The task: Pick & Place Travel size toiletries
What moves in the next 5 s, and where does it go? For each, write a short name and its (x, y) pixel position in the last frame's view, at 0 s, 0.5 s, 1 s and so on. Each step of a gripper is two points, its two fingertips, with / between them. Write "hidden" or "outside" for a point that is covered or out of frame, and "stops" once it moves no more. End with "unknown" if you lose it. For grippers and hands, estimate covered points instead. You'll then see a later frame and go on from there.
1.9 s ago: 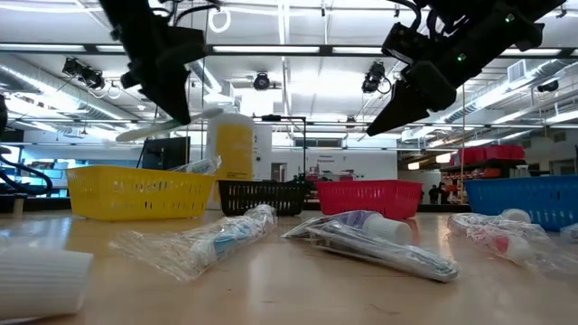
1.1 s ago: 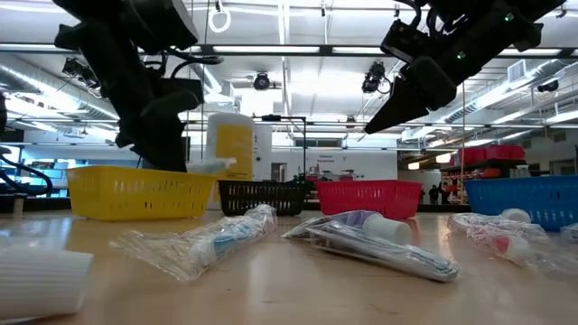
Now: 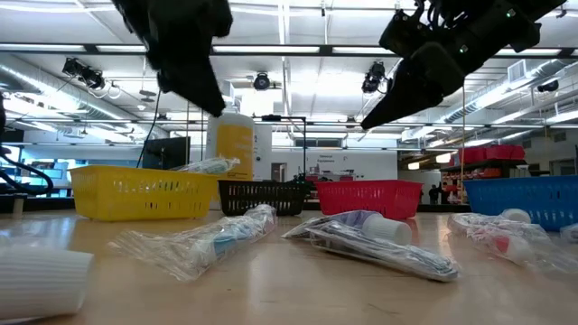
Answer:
purple and white toothpaste tube: (38, 281) (38, 281) (38, 281) (38, 281) (38, 281) (33, 291) (108, 197) (160, 196) (211, 194) (262, 193) hidden
robot's left gripper: (221, 113)/(225, 106) (232, 40)/(230, 10) outside outside outside outside (65, 190)/(65, 190) (229, 79)/(229, 79) (249, 151)/(249, 151) (249, 186)/(249, 186) (247, 185)/(249, 188)
robot's right gripper: (364, 125)/(363, 126) (361, 121)/(360, 122) (359, 121)/(358, 123) (376, 127)/(374, 134) (391, 129)/(385, 137) (384, 124)/(379, 132) (384, 123)/(379, 132) (385, 125)/(379, 133) (377, 131)/(371, 136) (358, 141)/(356, 143) (360, 151)/(361, 152)

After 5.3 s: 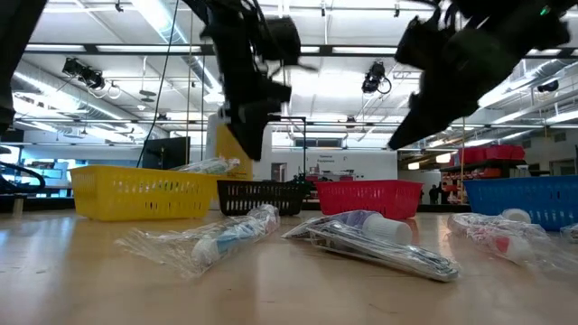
dark disposable razor: hidden hidden hidden hidden hidden (468, 102) (424, 125) (365, 156) hidden hidden hidden
robot's left gripper: (253, 159)/(257, 161) (257, 90)/(263, 90) (254, 76)/(263, 76) (254, 72)/(263, 72) (254, 72)/(261, 72) (226, 47)/(232, 48) (221, 43)/(226, 44) (221, 42)/(226, 43) (220, 42)/(226, 43) (220, 42)/(225, 43) (215, 46)/(220, 47)
robot's right gripper: (394, 143)/(391, 146) outside outside outside outside outside (387, 97)/(388, 96) (365, 166)/(367, 166) (373, 184)/(376, 183) (371, 176)/(373, 176) (467, 148)/(464, 153)

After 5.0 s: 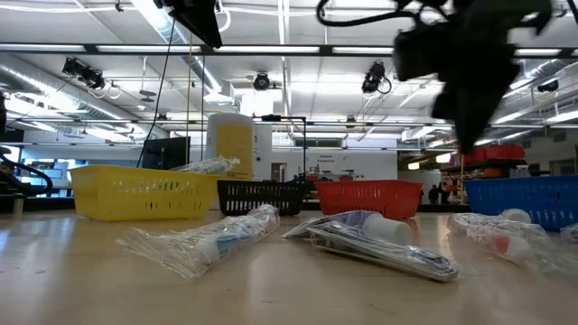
small clear plastic packet: (571, 233) (571, 233) (571, 233) (571, 233) (571, 233) (571, 233) (570, 232) (552, 198) (535, 152) hidden hidden
robot's left gripper: (215, 46)/(220, 47) (209, 58)/(215, 59) (210, 57)/(216, 59) (210, 57)/(216, 58) (210, 56)/(216, 58) (210, 56)/(216, 57) (215, 54)/(220, 55) (221, 51)/(227, 52) (221, 52)/(227, 53) (222, 55)/(228, 54) (229, 53)/(235, 51)
robot's right gripper: (467, 148)/(464, 153) outside outside outside outside outside outside outside (510, 133)/(512, 132) (551, 185)/(551, 182) (441, 119)/(440, 120)

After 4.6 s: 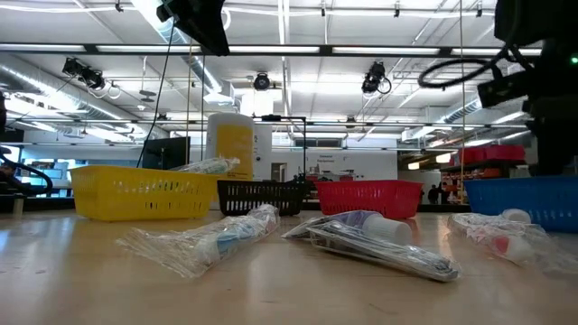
blue toothbrush in clear wrapper: (211, 240) (211, 240) (211, 240) (211, 240) (211, 240) (166, 233) (155, 129) (167, 143) (179, 157) (184, 168) (184, 168)
robot's left gripper: (222, 55)/(228, 54) (235, 51)/(241, 47) (252, 59)/(260, 49) (230, 166)/(240, 160) (249, 201)/(264, 195) (215, 236)/(225, 236) (221, 135)/(224, 134) (223, 108)/(224, 109) (186, 168)/(189, 170) (189, 138)/(195, 142) (265, 68)/(268, 61)
robot's right gripper: (545, 180)/(545, 176) (420, 109)/(419, 111) (368, 85)/(368, 84) (357, 97)/(359, 95) (351, 96)/(354, 95) (344, 94)/(347, 93) (344, 97)/(348, 96) (341, 95)/(344, 96) (348, 108)/(350, 107) stops

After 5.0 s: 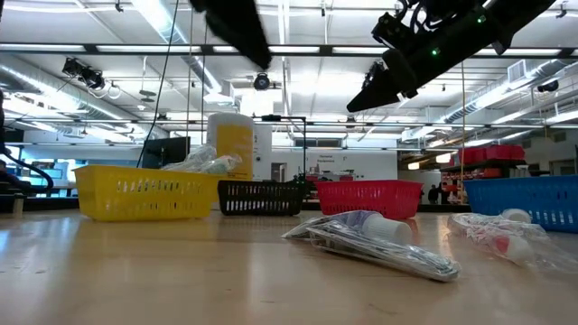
purple and white toothpaste tube: (350, 227) (350, 227) (350, 227) (350, 227) (350, 227) (348, 223) (347, 218) (314, 199) (281, 180) (259, 174) hidden
robot's left gripper: (265, 68)/(268, 61) (320, 53)/(322, 41) (344, 157)/(325, 158) (343, 196)/(319, 210) (343, 201)/(317, 215) (325, 227)/(303, 240) (316, 222)/(309, 228) (287, 141)/(287, 145) (261, 163)/(264, 165) (243, 174)/(245, 176) (246, 167)/(251, 171)
robot's right gripper: (348, 108)/(351, 109) (347, 107)/(350, 110) (375, 138)/(376, 141) (377, 154)/(378, 157) (378, 155)/(379, 158) (435, 174)/(428, 181) (430, 176)/(425, 182) (429, 175)/(424, 181) (420, 170)/(414, 176) (418, 168)/(413, 175) (426, 172)/(421, 180)

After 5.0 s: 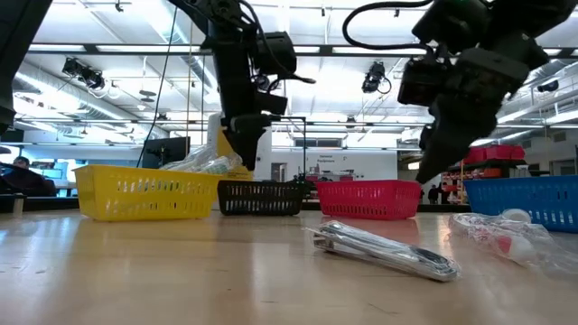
wrapped metal nail clipper: hidden hidden hidden hidden hidden hidden hidden (256, 118) (321, 104) (326, 95) (333, 89)
robot's left gripper: (246, 167)/(251, 171) (274, 114)/(279, 113) (261, 113)/(268, 108) (197, 135)/(189, 127) outside outside outside (231, 137)/(231, 142) (299, 125)/(304, 127) (307, 116)/(312, 118) (318, 109)/(323, 110)
robot's right gripper: (426, 172)/(421, 180) (445, 193)/(437, 199) (433, 183)/(425, 189) (411, 164)/(400, 169) (368, 126)/(361, 128) (360, 125)/(355, 126) (359, 123)/(354, 124) (356, 117)/(351, 119) (354, 114)/(350, 116) (341, 83)/(339, 90) (338, 85)/(339, 92)

